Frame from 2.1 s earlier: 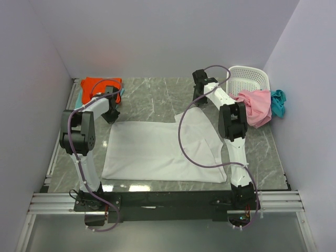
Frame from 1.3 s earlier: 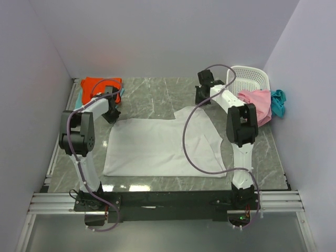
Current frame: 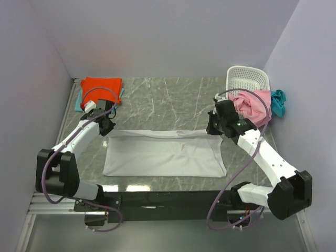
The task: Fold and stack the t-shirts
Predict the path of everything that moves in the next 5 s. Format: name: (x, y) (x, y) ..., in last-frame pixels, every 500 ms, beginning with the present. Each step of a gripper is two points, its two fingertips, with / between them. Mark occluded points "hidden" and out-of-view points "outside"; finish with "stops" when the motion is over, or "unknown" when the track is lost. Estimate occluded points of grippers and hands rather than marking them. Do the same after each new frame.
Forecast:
white t-shirt: (164, 154) (164, 155) (164, 156) (164, 156) (164, 156) (164, 156) (166, 148) (168, 141) stops
robot's left gripper: (108, 130)/(108, 130) (107, 132)/(107, 132) (107, 140)/(107, 140) (99, 155)/(107, 146) (106, 137)/(119, 124) (124, 144)/(137, 135) (134, 146)/(147, 137) (140, 153)/(153, 143) (152, 163)/(165, 155) (161, 170)/(175, 163) (158, 169)/(174, 162)
robot's right gripper: (207, 130)/(207, 130) (209, 135)/(209, 135) (208, 141)/(208, 141) (205, 162)/(212, 163) (197, 154)/(212, 157) (191, 153)/(205, 159) (191, 133)/(204, 139) (187, 114)/(199, 118) (167, 104)/(179, 107) (158, 101)/(169, 104) (157, 97)/(169, 100)

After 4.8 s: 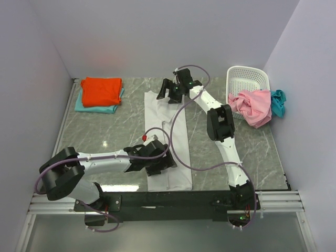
white t-shirt: (168, 143) (168, 143) (168, 143) (168, 143) (168, 138) (169, 134) stops
robot's left gripper: (161, 172)/(176, 165) (154, 157)/(170, 150) (121, 156)/(135, 144) (118, 158)/(131, 146) (119, 156)/(132, 144) (124, 154)/(138, 143) (137, 167)/(152, 161) (146, 178)/(151, 176) (150, 176)/(150, 176) (148, 176)/(148, 176) (147, 178)/(147, 178)
robot's right gripper: (157, 99)/(168, 103) (160, 83)/(173, 85) (163, 116)/(178, 114) (165, 121)/(180, 119) (167, 117)/(181, 118) (167, 112)/(181, 113) (173, 117)/(189, 118) (186, 147)/(202, 149) (184, 163)/(199, 164) (184, 176)/(192, 176) (187, 181)/(187, 181)

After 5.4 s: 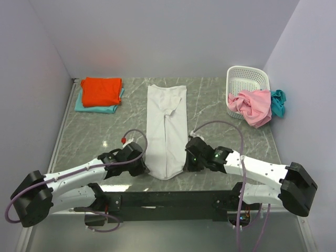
white t-shirt: (166, 131) (167, 121) (167, 118) stops
robot's left gripper: (149, 171)/(149, 171) (149, 143)/(149, 143) (148, 124)/(148, 124) (150, 116)/(150, 116) (151, 116)/(151, 116) (148, 117)/(152, 116) (141, 119)/(155, 113) (136, 139)/(150, 132) (144, 142)/(147, 141) (147, 143)/(147, 143) (148, 142)/(148, 142)
robot's right gripper: (184, 169)/(184, 169) (185, 142)/(185, 142) (182, 124)/(182, 124) (182, 118)/(182, 118) (183, 117)/(183, 117) (182, 116)/(183, 116) (177, 115)/(189, 117) (180, 133)/(193, 137) (178, 135)/(191, 138) (180, 138)/(190, 141) (184, 144)/(184, 144)

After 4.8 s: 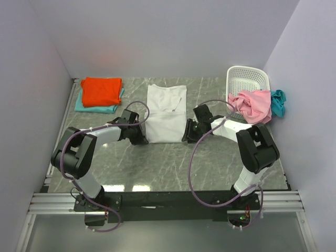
white t-shirt: (166, 114) (167, 118) (168, 129) (169, 135) (171, 136) (172, 134) (172, 132) (173, 129) stops
robot's left gripper: (148, 142)/(148, 142) (147, 146)/(147, 146) (142, 155)/(142, 155) (139, 143)/(139, 143) (146, 127)/(146, 127) (147, 117)/(147, 117) (151, 110)/(151, 110) (156, 104)/(156, 104) (159, 104)/(159, 104) (158, 106)/(161, 105) (149, 106)/(163, 102)
robot's right gripper: (182, 140)/(187, 142) (184, 147)/(184, 147) (182, 158)/(182, 158) (181, 166)/(181, 166) (189, 152)/(189, 152) (192, 139)/(192, 139) (193, 131)/(193, 131) (195, 125)/(195, 125) (195, 123)/(195, 123) (194, 123)/(195, 124) (190, 116)/(200, 122)

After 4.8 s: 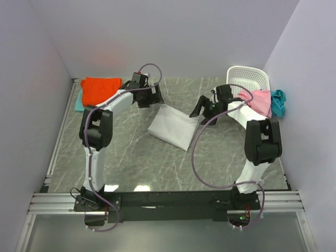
white t-shirt: (174, 127) (174, 127) (174, 127) (175, 127) (176, 127) (176, 128) (176, 128) (176, 128) (178, 128) (163, 122) (141, 111)
robot's left gripper: (150, 106)/(164, 103) (153, 113)/(167, 110) (154, 124)/(168, 120) (154, 132)/(167, 128) (155, 137)/(169, 133) (148, 121)/(162, 116) (148, 124)/(162, 120) (154, 126)/(161, 124) (162, 124)/(162, 124) (150, 117)/(150, 117) (126, 99)/(126, 99)
robot's right gripper: (190, 116)/(201, 123) (180, 118)/(191, 123) (178, 116)/(190, 121) (178, 116)/(190, 120) (181, 112)/(193, 115) (200, 99)/(215, 104) (206, 112)/(220, 118) (206, 115)/(220, 121) (209, 120)/(224, 126) (212, 120)/(227, 126) (214, 120)/(229, 126)

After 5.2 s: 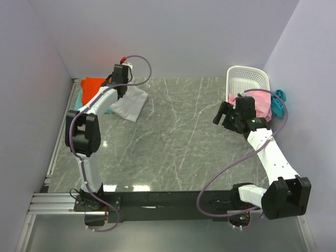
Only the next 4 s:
white t-shirt: (129, 103) (115, 92) (110, 86) (103, 87) (100, 90) stops
robot's left gripper: (116, 89)/(116, 89) (102, 72)/(102, 72) (98, 70)/(98, 70) (88, 78)/(88, 78) (81, 81)/(93, 85) (77, 77)/(94, 77) (91, 65)/(108, 56) (112, 129)/(128, 119) (105, 141)/(120, 129)
robot's right gripper: (214, 120)/(229, 127) (214, 122)/(229, 128) (214, 122)/(228, 128) (213, 122)/(227, 128) (212, 124)/(226, 130) (213, 122)/(228, 128) (217, 126)/(232, 133) (218, 133)/(232, 140) (217, 139)/(231, 145)

